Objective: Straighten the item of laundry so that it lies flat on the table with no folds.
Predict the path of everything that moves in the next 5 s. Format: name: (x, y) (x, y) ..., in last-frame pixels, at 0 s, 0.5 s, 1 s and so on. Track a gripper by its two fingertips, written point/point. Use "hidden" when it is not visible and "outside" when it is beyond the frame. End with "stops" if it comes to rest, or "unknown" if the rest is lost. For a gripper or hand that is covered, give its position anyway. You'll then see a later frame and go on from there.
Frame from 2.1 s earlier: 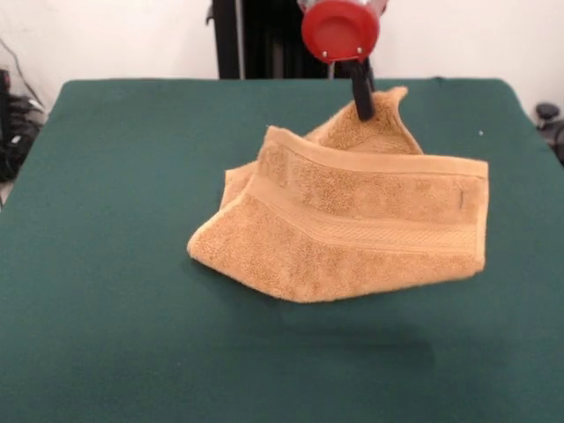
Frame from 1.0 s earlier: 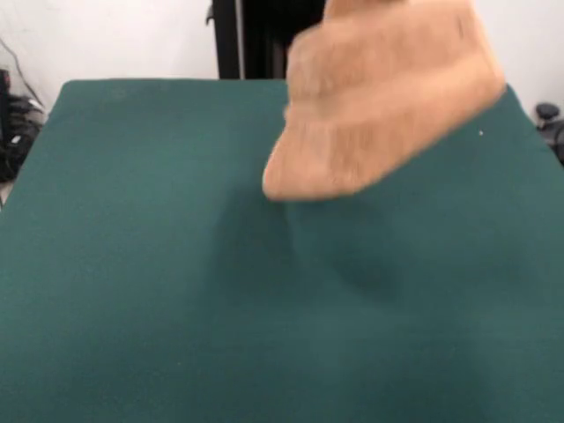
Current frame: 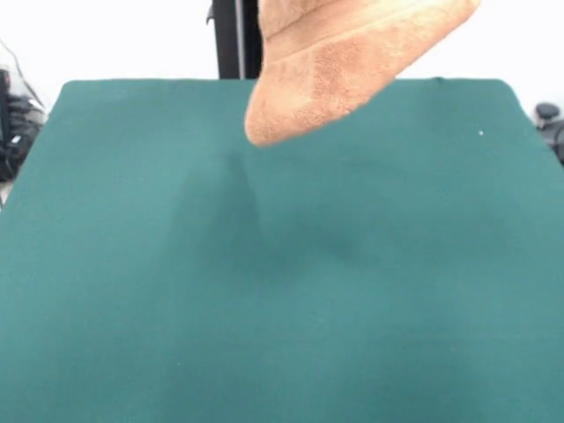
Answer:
orange towel: (339, 31) (301, 16) (279, 23) (229, 127) (143, 264) (165, 180) (220, 145) (217, 164) (218, 167) (223, 169) (235, 190)
red and black gripper: outside outside outside outside (146, 157)/(161, 139) (199, 46)/(210, 32) outside (218, 76)/(227, 61) (229, 76)/(238, 61) (245, 81)/(255, 66) (215, 142)/(227, 123)

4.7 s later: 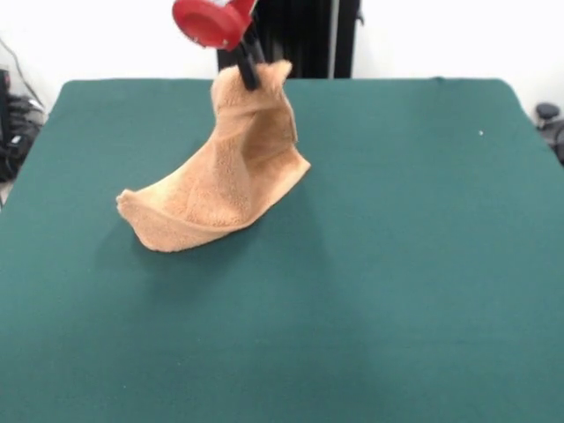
orange towel: (226, 171) (242, 203) (237, 243) (218, 251) (169, 223) (105, 181) (93, 187) (72, 197) (75, 229) (74, 237) (63, 307)
red and black gripper: (253, 88)/(263, 72) (190, 178)/(203, 157) (141, 242)/(159, 219) (122, 217)/(141, 194) (92, 116)/(112, 101) (48, 5)/(68, 0) outside outside outside outside outside

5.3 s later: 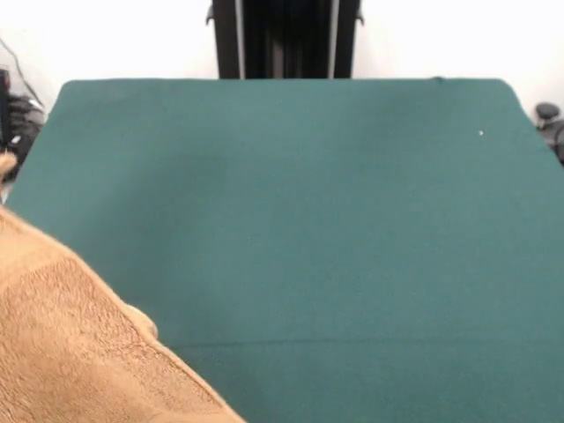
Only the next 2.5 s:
orange towel: (57, 361) (84, 375) (119, 401) (140, 406) (151, 397) (160, 387)
red and black gripper: outside (0, 278)/(13, 250) (103, 316)/(112, 287) (157, 325)/(162, 299) (182, 311)/(186, 289) (204, 298)/(207, 277)

